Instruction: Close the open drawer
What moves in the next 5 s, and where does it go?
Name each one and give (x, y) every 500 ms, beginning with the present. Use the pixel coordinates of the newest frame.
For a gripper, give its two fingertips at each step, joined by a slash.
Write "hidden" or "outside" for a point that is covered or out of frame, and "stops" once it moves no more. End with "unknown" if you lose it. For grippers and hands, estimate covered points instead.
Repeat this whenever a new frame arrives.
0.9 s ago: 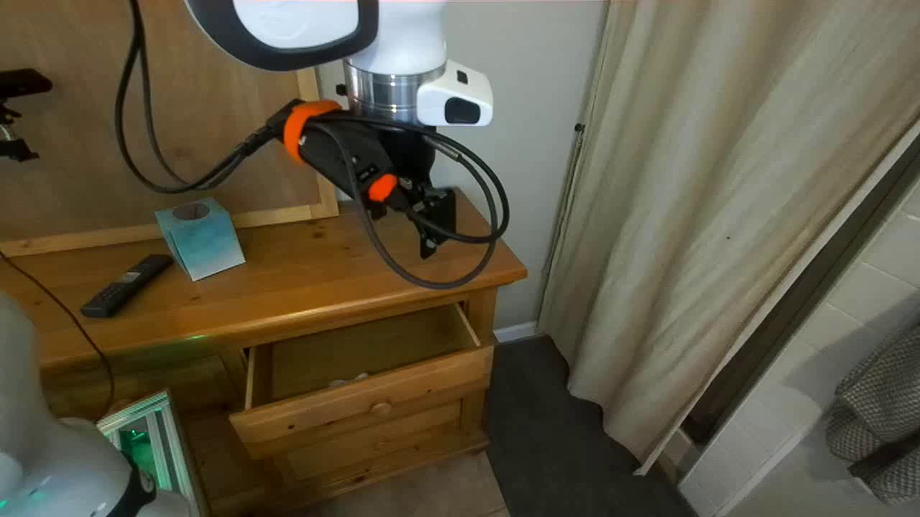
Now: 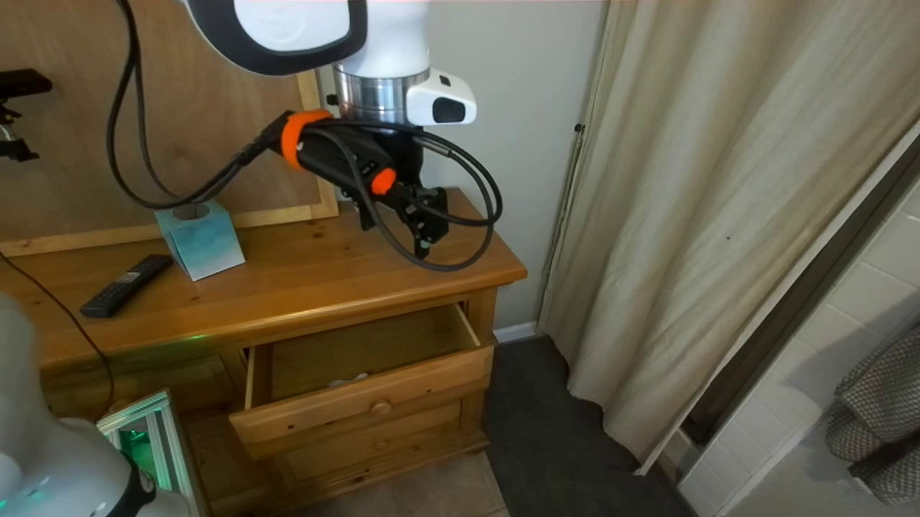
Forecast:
wooden drawer with knob: (365, 378) (365, 378) (365, 378) (365, 378) (365, 378) (365, 378) (365, 378) (365, 378) (363, 372) (361, 364) (358, 356)
gripper: (421, 257)/(373, 230) (394, 301)/(343, 289) (397, 335)/(350, 328) (399, 371)/(353, 367) (401, 366)/(355, 363) (392, 381)/(346, 378) (393, 396)/(347, 397) (389, 405)/(346, 408) (387, 407)/(345, 413) (376, 387)/(336, 398) (354, 366)/(315, 378)

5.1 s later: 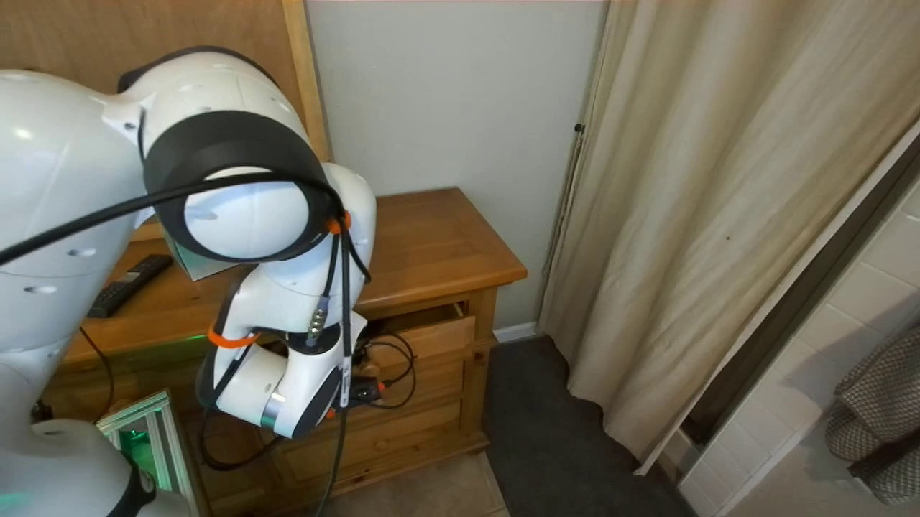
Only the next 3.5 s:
gripper: (353, 363)/(313, 375) (355, 343)/(318, 353) (375, 350)/(339, 360) (430, 374)/(391, 384) (411, 410)/(365, 409) (391, 413)/(352, 391) (408, 373)/(377, 335) (399, 317)/(360, 283)

